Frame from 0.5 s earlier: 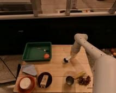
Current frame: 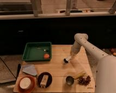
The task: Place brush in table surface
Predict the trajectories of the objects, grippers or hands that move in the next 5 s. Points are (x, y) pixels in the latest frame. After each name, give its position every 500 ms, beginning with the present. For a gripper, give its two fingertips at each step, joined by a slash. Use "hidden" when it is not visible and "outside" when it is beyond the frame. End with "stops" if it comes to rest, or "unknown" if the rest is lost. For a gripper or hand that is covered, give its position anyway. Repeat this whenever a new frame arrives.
white dish brush with black bristles: (70, 57) (69, 58) (67, 60) (65, 62) (64, 63) stops
robot's right gripper: (73, 57)/(72, 56) (73, 57)/(72, 56) (70, 59)/(69, 59) (66, 62)/(65, 61) (65, 64)/(64, 63) (68, 65)/(62, 62) (70, 66)/(60, 61) (70, 66)/(60, 60) (70, 64)/(60, 58) (71, 62)/(61, 56) (72, 60)/(62, 55)

